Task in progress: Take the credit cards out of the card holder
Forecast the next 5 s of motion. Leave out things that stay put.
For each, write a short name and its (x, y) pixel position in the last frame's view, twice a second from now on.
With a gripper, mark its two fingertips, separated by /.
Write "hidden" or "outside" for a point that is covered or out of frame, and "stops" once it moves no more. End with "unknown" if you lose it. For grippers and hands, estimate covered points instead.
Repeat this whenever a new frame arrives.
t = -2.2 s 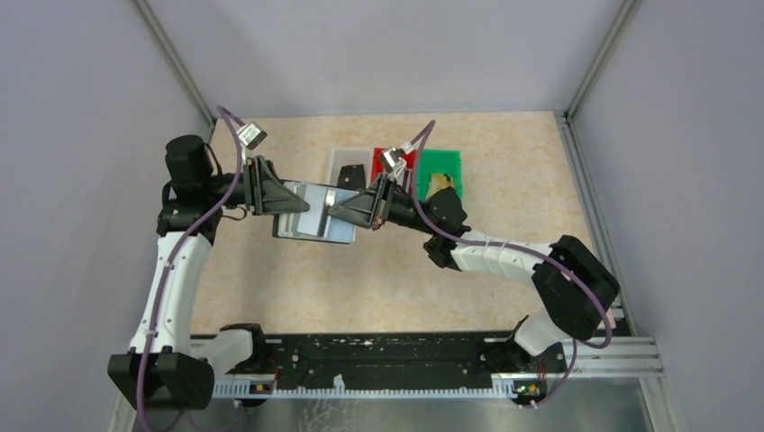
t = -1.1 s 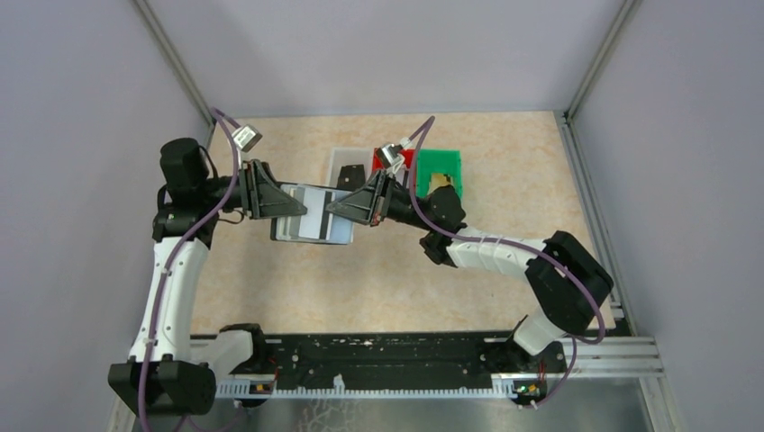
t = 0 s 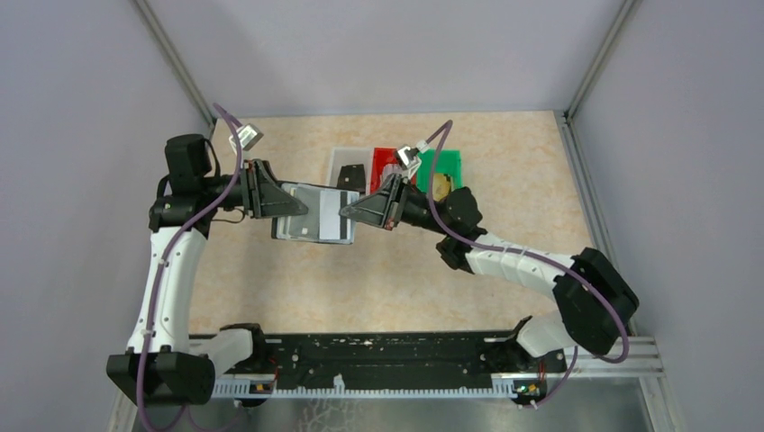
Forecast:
silver card with black stripe: (335, 215) (410, 183) (439, 183) (409, 165) (399, 167) (399, 178) (399, 181) (399, 181) (399, 181) hidden hidden
robot's right gripper: (340, 210)/(340, 210) (415, 178)/(415, 178) (446, 186)/(447, 186) (413, 157)/(414, 158) (389, 170)/(389, 170) (393, 168)/(399, 169) (385, 124)/(413, 126) (328, 198)/(339, 171) (325, 223)/(326, 218) (323, 222)/(323, 221) (328, 217)/(328, 217)

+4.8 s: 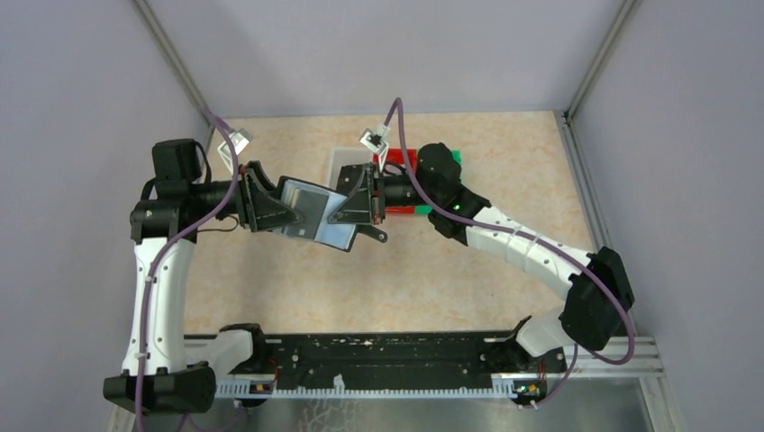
black card holder with clear sleeves: (316, 214) (320, 212) (323, 211) (324, 212) (325, 214) (324, 217) (323, 220) (322, 222) (321, 225) (318, 231) (318, 235)
robot's right gripper: (328, 218)/(328, 217) (329, 217)/(330, 217) (334, 214)/(335, 214) (330, 220)/(331, 215) (324, 213)/(324, 211) (327, 216)/(327, 215) (327, 219)/(326, 219) (325, 225)/(325, 224) (324, 226)/(324, 225) (319, 232)/(319, 232) (320, 235)/(319, 234)

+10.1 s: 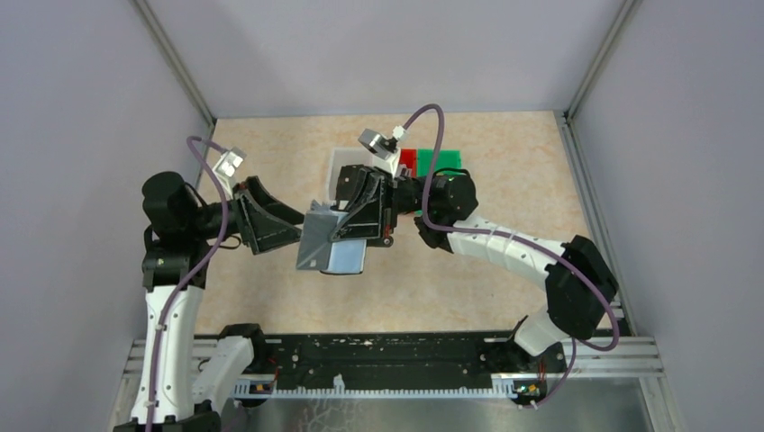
black card holder with clear sleeves: (332, 239) (328, 231) (324, 224) (325, 226) (330, 263) (324, 298) (323, 300) (321, 298) (321, 284) (319, 264) (313, 240)
robot's left gripper: (306, 217)/(307, 232) (304, 218)/(299, 236) (303, 215)/(297, 229) (300, 210)/(294, 225) (300, 218)/(300, 218) (301, 215)/(304, 222) (298, 237)/(303, 259) (285, 225)/(291, 242) (287, 228)/(292, 243) (291, 226)/(297, 245) (299, 205)/(305, 242)
robot's right gripper: (327, 238)/(326, 237) (327, 231)/(325, 230) (320, 225)/(318, 224) (312, 220)/(307, 216) (298, 201)/(297, 201) (328, 204)/(335, 190) (372, 331)/(373, 296) (341, 322)/(333, 295) (323, 300)/(322, 298) (330, 267)/(331, 265) (339, 243)/(339, 241)

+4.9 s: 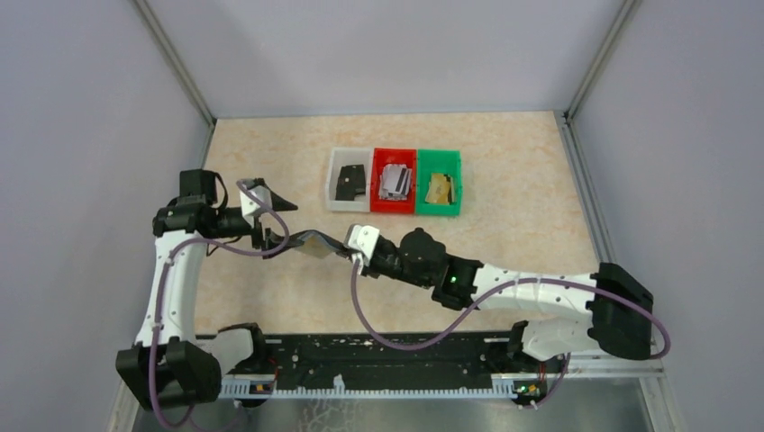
black card holder with clear sleeves: (313, 242) (317, 236) (323, 233) (323, 225) (321, 213) (321, 213) (330, 224) (335, 235) (332, 243) (331, 247) (333, 234)
robot's left gripper: (297, 208)/(304, 241) (299, 206)/(304, 245) (301, 215)/(303, 251) (300, 221)/(300, 235) (299, 221)/(299, 222) (297, 220)/(297, 221) (314, 226)/(314, 226) (308, 242)/(309, 243) (308, 239)/(308, 241) (317, 233)/(315, 253) (317, 237)/(317, 240)
robot's right gripper: (338, 248)/(339, 246) (342, 240)/(342, 238) (348, 236)/(348, 234) (348, 230)/(348, 228) (346, 225)/(346, 210) (363, 201)/(374, 177) (341, 172)/(354, 134) (331, 220)/(330, 194) (315, 232)/(314, 227) (316, 236)/(315, 235) (324, 223)/(323, 222)

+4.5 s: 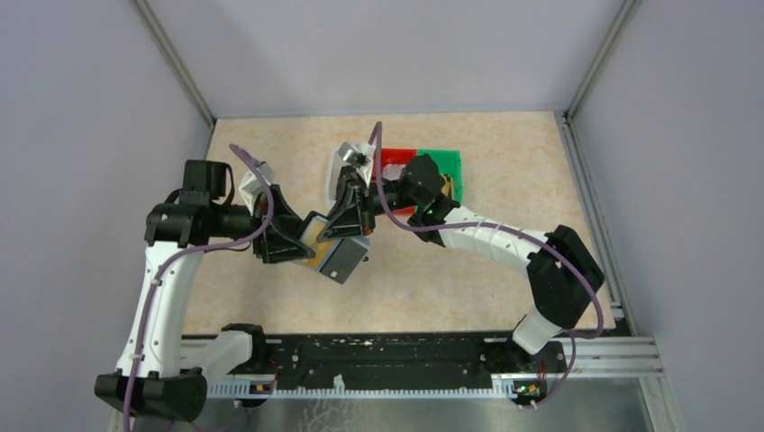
black card holder with clear sleeves: (331, 247) (333, 234) (335, 222) (335, 219) (334, 216) (333, 212) (331, 206) (330, 202) (329, 198) (328, 196) (327, 204)
robot's left gripper: (318, 234)/(315, 252) (317, 236)/(317, 238) (318, 224)/(318, 226) (320, 220)/(320, 222) (320, 217)/(321, 219) (320, 215)/(320, 217) (319, 208)/(320, 209) (319, 205)/(320, 205) (319, 202)/(319, 203) (317, 201)/(317, 202) (318, 210)/(318, 210)
robot's right gripper: (317, 235)/(316, 234) (324, 222)/(324, 221) (335, 200)/(343, 177) (355, 178)/(368, 171) (341, 188)/(356, 185) (336, 198)/(347, 199) (346, 208)/(355, 208) (328, 216)/(335, 216) (324, 210)/(329, 211) (322, 207)/(324, 208) (324, 215)/(324, 215)

